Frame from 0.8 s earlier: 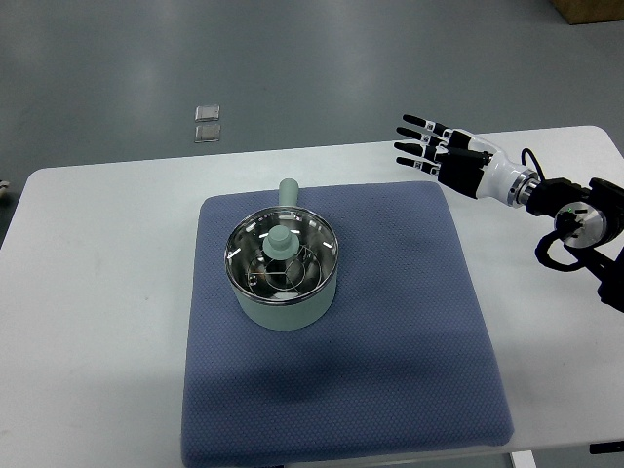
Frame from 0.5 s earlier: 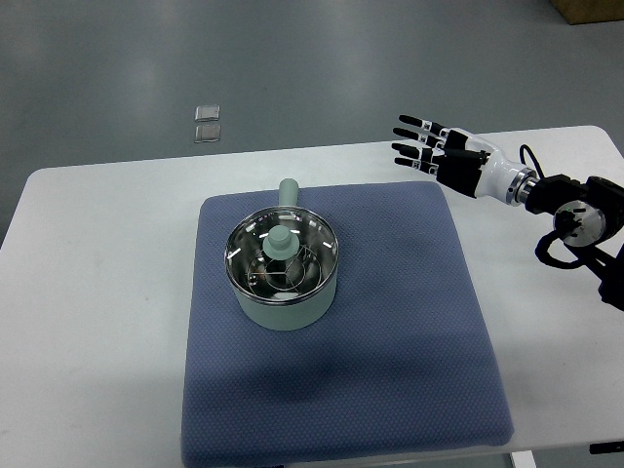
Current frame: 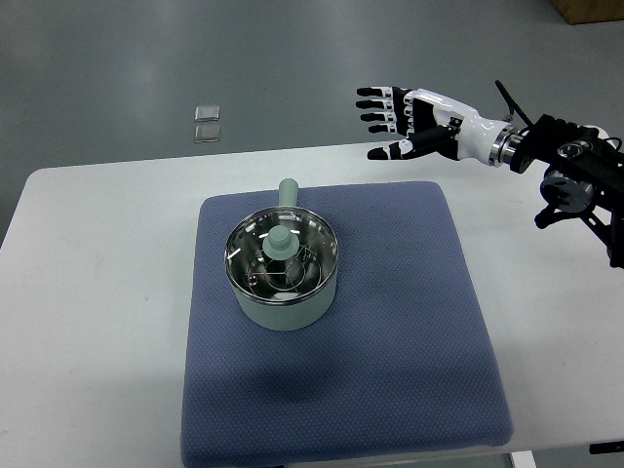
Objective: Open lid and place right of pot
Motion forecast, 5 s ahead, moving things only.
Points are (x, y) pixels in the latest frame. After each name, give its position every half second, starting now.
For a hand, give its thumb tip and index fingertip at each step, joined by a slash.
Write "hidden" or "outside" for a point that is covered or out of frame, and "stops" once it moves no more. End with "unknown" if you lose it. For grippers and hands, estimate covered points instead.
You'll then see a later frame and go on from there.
glass lid with green knob: (282, 254) (282, 254) (282, 254) (282, 254) (282, 255) (282, 256) (282, 256) (282, 256) (281, 256) (280, 254) (308, 221)
black and white robot hand: (369, 155)/(369, 129) (340, 215)/(287, 177) (323, 241)/(248, 203) (315, 243)/(241, 215) (310, 243)/(248, 224) (300, 242)/(258, 231) (294, 242)/(262, 235) (292, 243)/(262, 238) (290, 244)/(262, 240) (288, 242)/(261, 239) (318, 207)/(291, 202)

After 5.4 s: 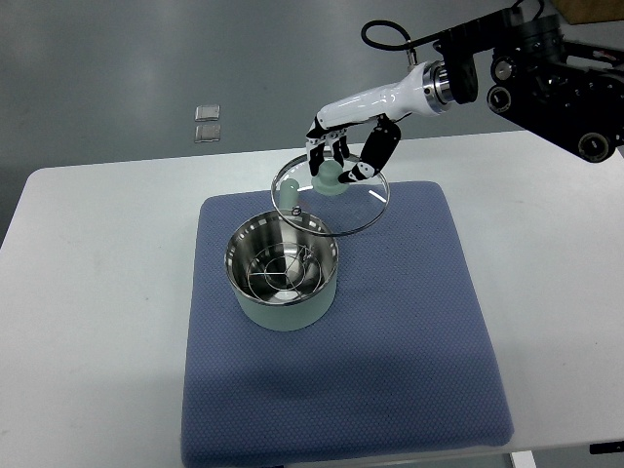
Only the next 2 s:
glass lid with green knob: (331, 194) (388, 210) (403, 241) (403, 248) (403, 249)
black and white robot hand: (341, 179)/(315, 173) (399, 198)/(375, 189) (413, 228)/(387, 212) (420, 198)/(393, 176) (426, 154)/(400, 126)

